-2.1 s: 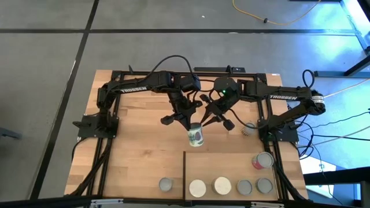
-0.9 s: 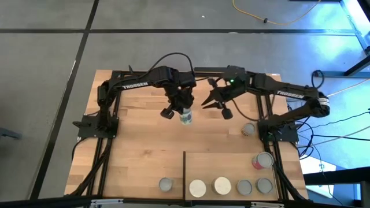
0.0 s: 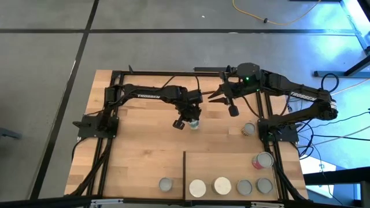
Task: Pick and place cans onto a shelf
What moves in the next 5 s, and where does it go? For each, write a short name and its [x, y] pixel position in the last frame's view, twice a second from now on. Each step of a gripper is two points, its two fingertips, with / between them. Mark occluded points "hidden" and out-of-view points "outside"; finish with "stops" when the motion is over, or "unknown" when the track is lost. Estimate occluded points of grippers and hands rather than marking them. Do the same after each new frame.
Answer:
robot's left gripper: [191, 122]/[191, 122] [193, 122]/[193, 123] [194, 117]/[193, 119] [190, 109]/[189, 111] [182, 95]/[182, 96] [174, 89]/[174, 91] stops
robot's right gripper: [209, 102]/[208, 99] [209, 102]/[208, 99] [209, 102]/[208, 99] [210, 101]/[210, 98] [205, 106]/[205, 104] [193, 109]/[194, 107] [196, 111]/[197, 109] [196, 112]/[197, 110] [197, 113]/[198, 111] [197, 115]/[198, 113] [195, 113]/[195, 113]

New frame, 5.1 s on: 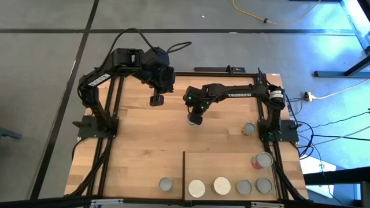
green and white can: [193, 119] hidden hidden [206, 105] [216, 121] [235, 134] [240, 151] [241, 164] [241, 163] stops
robot's left gripper: [173, 90]/[173, 92] [173, 90]/[173, 92] [166, 91]/[166, 92] [156, 88]/[156, 90] stops
robot's right gripper: [195, 113]/[195, 113] [199, 109]/[199, 109] [203, 102]/[203, 102] [207, 99]/[207, 99] [218, 112]/[218, 112] [238, 123]/[238, 123] [245, 149]/[245, 149] [243, 157]/[243, 157] [241, 153]/[241, 153] stops

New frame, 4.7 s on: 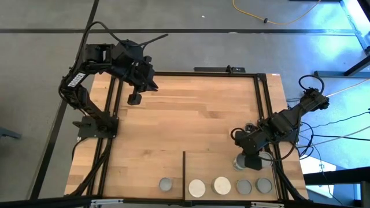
robot's left gripper: [158, 89]/[158, 91] [158, 89]/[158, 91] [158, 89]/[158, 91] [158, 89]/[158, 91] [158, 89]/[158, 91] [157, 89]/[157, 91] [151, 115]/[150, 117] [161, 148]/[161, 150] [162, 164]/[162, 165] [161, 174]/[161, 175] [164, 179]/[163, 180]
robot's right gripper: [243, 155]/[243, 153] [242, 155]/[242, 154] [242, 155]/[242, 153] [243, 156]/[243, 155] [242, 155]/[242, 153] [240, 152]/[240, 150] [239, 127]/[239, 124] [240, 113]/[240, 109] stops

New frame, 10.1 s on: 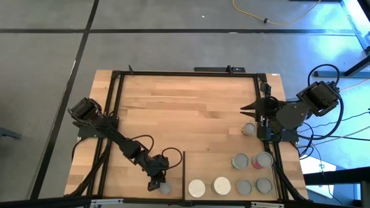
small gray-topped can: [165, 187] [162, 187] [162, 174] [164, 147] [175, 127] [195, 128] [201, 134] [200, 145] [199, 156] [197, 160] [197, 162]
robot's left gripper: [165, 180]/[165, 182] [163, 178]/[163, 179] [168, 170]/[168, 170] [161, 141]/[161, 141] [174, 118]/[174, 118] [200, 121]/[200, 121] [205, 126]/[205, 126] [205, 139]/[205, 139] [203, 149]/[203, 149] [202, 155]/[202, 155] [202, 156]/[202, 156]
robot's right gripper: [240, 113]/[241, 109] [240, 113]/[241, 109] [240, 113]/[241, 109] [240, 113]/[241, 109] [240, 110]/[241, 107] [240, 107]/[241, 104] stops

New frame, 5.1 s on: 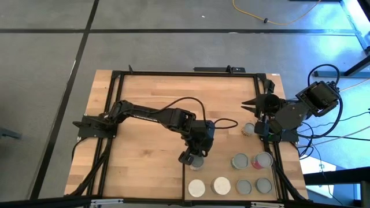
robot's left gripper: [202, 156]/[201, 156] [201, 156]/[201, 157] [202, 155]/[201, 157] [202, 137]/[201, 140] [190, 109]/[190, 112] [179, 84]/[179, 87] [178, 76]/[178, 79] [177, 74]/[177, 77] stops
robot's right gripper: [242, 107]/[242, 104] [242, 107]/[242, 104] [242, 107]/[242, 104] [246, 102]/[247, 99] [252, 99]/[254, 96] [252, 110]/[254, 109] [252, 117]/[253, 116] [248, 122]/[250, 120] [249, 123]/[250, 122] [248, 124]/[248, 122] [246, 121]/[247, 121]

